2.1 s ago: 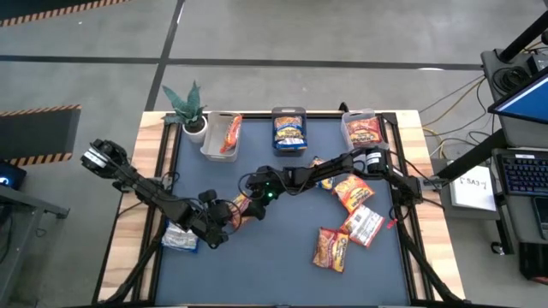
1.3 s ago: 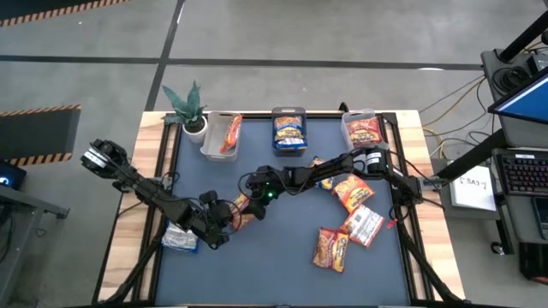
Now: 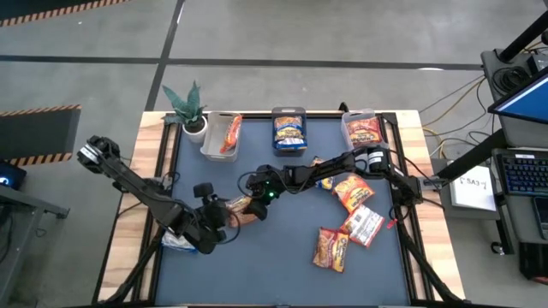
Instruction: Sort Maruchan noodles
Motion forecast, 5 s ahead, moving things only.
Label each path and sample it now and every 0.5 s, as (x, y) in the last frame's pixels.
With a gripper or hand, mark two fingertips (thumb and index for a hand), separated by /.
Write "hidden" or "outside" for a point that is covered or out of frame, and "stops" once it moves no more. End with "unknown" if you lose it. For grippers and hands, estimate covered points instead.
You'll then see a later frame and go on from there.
red and yellow noodle packet: (241, 211) (241, 211) (241, 211) (248, 199) (260, 183) (278, 174) (315, 136) hidden hidden hidden hidden
robot's left gripper: (230, 201)/(232, 210) (229, 190)/(233, 198) stops
robot's right gripper: (243, 213)/(244, 207) (241, 213)/(242, 206) (241, 211)/(241, 210) (249, 201)/(249, 199) (267, 183)/(267, 181) (280, 178)/(280, 176) (332, 136)/(333, 134) (367, 130)/(367, 127) (376, 139)/(375, 137) (377, 143)/(375, 141) (368, 147)/(366, 145)

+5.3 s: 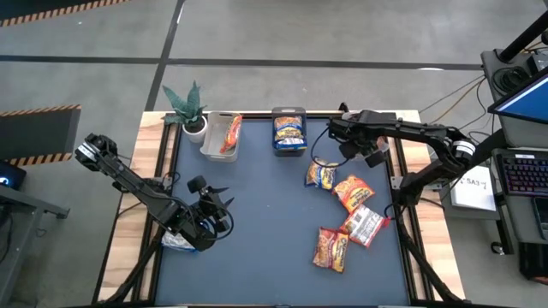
blue noodle packet: (322, 174) (322, 174) (322, 174) (322, 174) (317, 175) (310, 177) (301, 185) (291, 192) (286, 197) stops
robot's left gripper: (229, 189)/(234, 197) (229, 189)/(234, 197) (230, 190)/(235, 198) (230, 190)/(235, 198) (231, 190)/(235, 198) (231, 190)/(236, 198) (234, 192)/(239, 200) (236, 192)/(241, 200) (242, 191)/(247, 199) (266, 202)/(270, 211) (275, 204)/(276, 208)
robot's right gripper: (366, 147)/(363, 142) (360, 145)/(356, 137) (333, 149)/(336, 144) (324, 166)/(325, 165) (323, 170)/(323, 170) (306, 177)/(306, 177) (286, 188)/(286, 187) (301, 185)/(301, 185) (303, 181)/(303, 181) (312, 177)/(312, 177) (314, 180)/(315, 179)

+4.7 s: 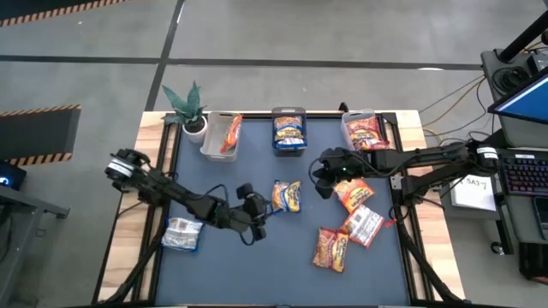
robot's left gripper: (272, 204)/(275, 212) (276, 206)/(276, 207) (281, 209)/(281, 209) (282, 208)/(282, 208) (279, 206)/(279, 206) (274, 201)/(274, 201) stops
robot's right gripper: (312, 175)/(312, 175) (315, 182)/(317, 179) (312, 186)/(318, 179) (297, 197)/(304, 189) (293, 197)/(301, 189) (288, 198)/(296, 190) (287, 198)/(295, 190) (280, 196)/(287, 189) (282, 196)/(286, 192) (280, 193)/(283, 189) (274, 202)/(276, 197)

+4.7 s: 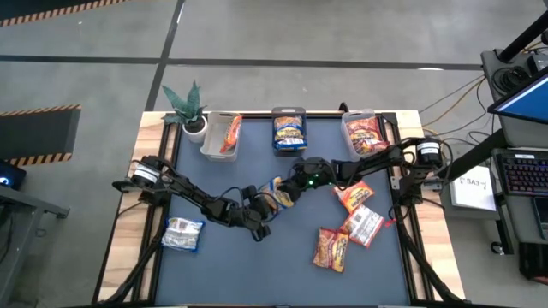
blue noodle packet: (277, 195) (277, 199) (279, 199) (280, 198) (281, 197) (282, 196) (282, 196) (283, 199) (283, 205) stops
robot's left gripper: (274, 205)/(274, 205) (274, 204)/(274, 204) (275, 205)/(275, 205) (282, 206)/(282, 206) (282, 206)/(282, 206) (282, 208)/(282, 208) (279, 206)/(281, 213) (259, 198)/(263, 208) (250, 193)/(254, 204) (268, 204)/(270, 208) (271, 208)/(271, 208)
robot's right gripper: (277, 193)/(279, 189) (275, 202)/(277, 197) (276, 200)/(279, 195) (280, 197)/(283, 190) (280, 196)/(283, 190) (281, 195)/(283, 190) (281, 195)/(282, 190) (282, 193)/(284, 188) (286, 190)/(287, 185) (296, 200)/(299, 195) (297, 212)/(306, 206)

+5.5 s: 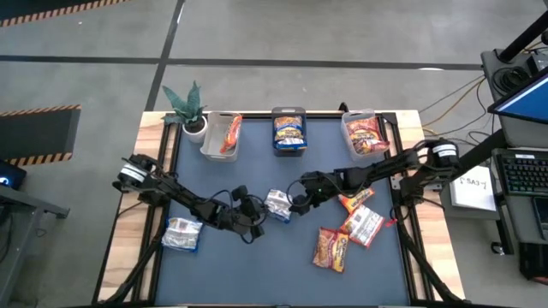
blue noodle packet: (279, 206) (279, 203) (277, 202) (278, 185) (282, 157) (285, 129) (288, 116) (289, 117) (289, 114) stops
human hand: outside outside outside outside outside (342, 306)/(331, 291) (336, 293)/(325, 269) (336, 286)/(327, 260) (337, 283)/(330, 255) outside outside
robot's left gripper: (266, 206)/(266, 206) (268, 207)/(268, 207) (268, 208)/(268, 208) (265, 207)/(265, 207) (249, 192)/(249, 192) (244, 183)/(244, 183) stops
robot's right gripper: (289, 210)/(298, 205) (278, 210)/(286, 205) (278, 210)/(282, 206) (276, 203)/(279, 200) (281, 170)/(284, 165) (291, 122)/(292, 114) (295, 114)/(294, 107) (297, 111)/(296, 104) (298, 108)/(297, 97) (299, 103)/(298, 92) (294, 114)/(295, 103)

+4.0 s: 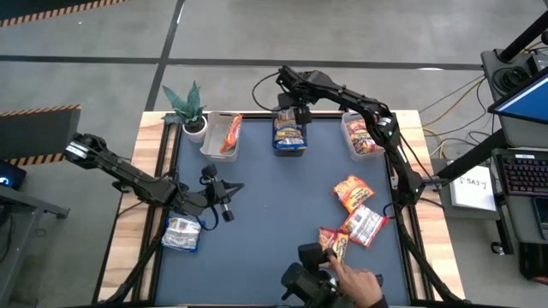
orange noodle packet: (353, 192) (353, 192) (353, 192) (353, 192) (353, 192) (353, 193) (353, 193) (354, 193) (337, 195) (313, 198) (276, 204)
robot's left gripper: (244, 184)/(244, 184) (244, 184)/(244, 184) (244, 184)/(244, 184) (248, 190)/(248, 190) (246, 199)/(246, 199) (257, 205)/(257, 205) (257, 203)/(257, 203) (256, 196)/(256, 196) (255, 194)/(255, 194) (251, 188)/(251, 188) (250, 189)/(250, 189)
robot's right gripper: (298, 108)/(297, 97) (299, 103)/(298, 92) (294, 114)/(295, 103) (283, 154)/(282, 142) (286, 197)/(284, 184) (334, 202)/(339, 192) (333, 195)/(339, 186) (335, 197)/(339, 187) (335, 192)/(335, 191) (296, 194)/(296, 194) (264, 203)/(264, 203)

